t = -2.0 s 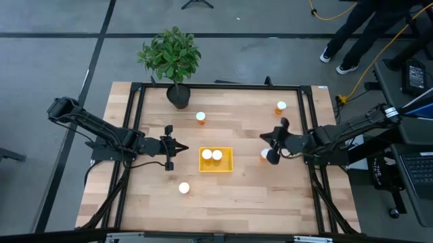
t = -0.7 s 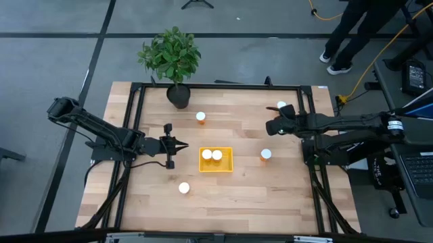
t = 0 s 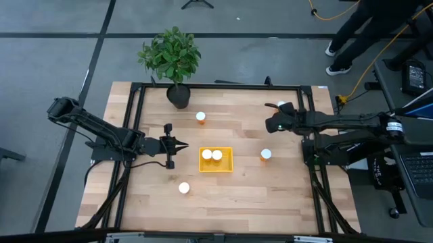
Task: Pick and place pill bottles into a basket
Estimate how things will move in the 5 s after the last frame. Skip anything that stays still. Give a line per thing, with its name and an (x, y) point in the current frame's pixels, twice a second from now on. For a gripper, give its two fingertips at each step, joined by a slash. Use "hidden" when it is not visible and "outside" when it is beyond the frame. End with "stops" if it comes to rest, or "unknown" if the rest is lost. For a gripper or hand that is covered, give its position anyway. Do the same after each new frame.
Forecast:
orange pill bottle with white cap: (280, 108) hidden hidden hidden hidden hidden hidden hidden hidden (265, 107) (250, 119)
robot's right gripper: (275, 117)/(284, 114) (277, 112)/(289, 110) (275, 112)/(287, 110) (276, 109)/(288, 107) (275, 107)/(286, 106) (273, 108)/(284, 106) (274, 107)/(285, 105) (276, 107)/(284, 106) (274, 109)/(282, 107) (262, 110)/(269, 106) (249, 123)/(253, 116)

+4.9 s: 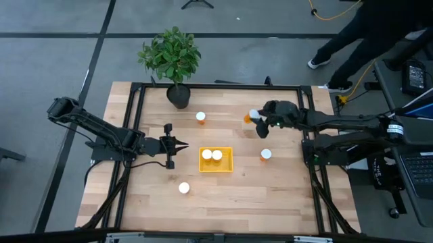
orange pill bottle with white cap: (251, 116) (244, 133) (237, 148) (230, 153) (229, 154) stops
robot's right gripper: (250, 120)/(255, 113) (244, 137)/(246, 128) (239, 154)/(239, 144) (231, 158)/(232, 147) (230, 159)/(231, 149) stops

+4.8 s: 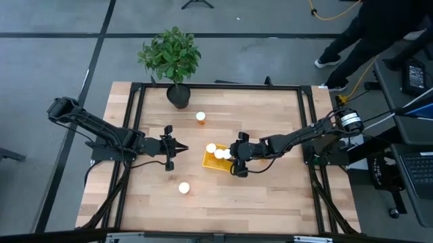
robot's right gripper: (228, 160)/(229, 150) (228, 158)/(229, 149) (228, 158)/(230, 148) (230, 158)/(232, 145) (236, 153)/(238, 145) (252, 145)/(252, 145) (267, 154)/(267, 154) (270, 159)/(270, 158) (270, 164)/(274, 154) (269, 163)/(275, 150) (266, 162)/(272, 150)

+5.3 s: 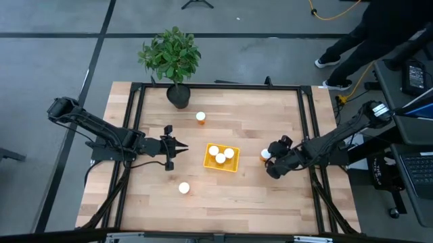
orange pill bottle with white cap: (265, 155) (265, 155) (265, 155) (265, 155) (260, 155) (253, 155) (246, 159) (238, 162) (232, 164) stops
robot's right gripper: (264, 161)/(270, 149) (263, 158)/(268, 147) (263, 158)/(268, 148) (263, 157)/(268, 149) (262, 158)/(266, 150) (250, 160)/(252, 150) (245, 163)/(246, 153) (238, 168)/(238, 158) (231, 170)/(232, 159) stops

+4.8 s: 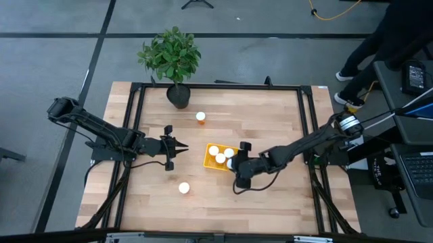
robot's right gripper: (230, 169)/(231, 159) (230, 170)/(231, 160) (230, 170)/(231, 160) (230, 170)/(231, 160) (230, 171)/(231, 158) (230, 169)/(231, 157) (228, 167)/(228, 160) (225, 169)/(225, 169) (222, 168)/(222, 168) stops

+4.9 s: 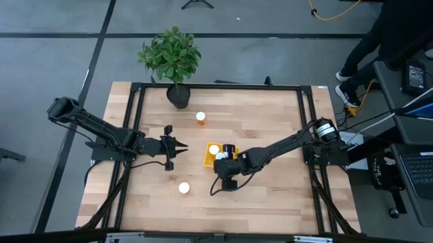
robot's right gripper: (219, 167)/(219, 167) (220, 164)/(220, 164) (221, 161)/(221, 161) (222, 158)/(222, 158) (221, 159)/(221, 159) (218, 163)/(218, 162) (221, 161)/(221, 161) (231, 158)/(231, 158) (237, 154)/(237, 154) stops

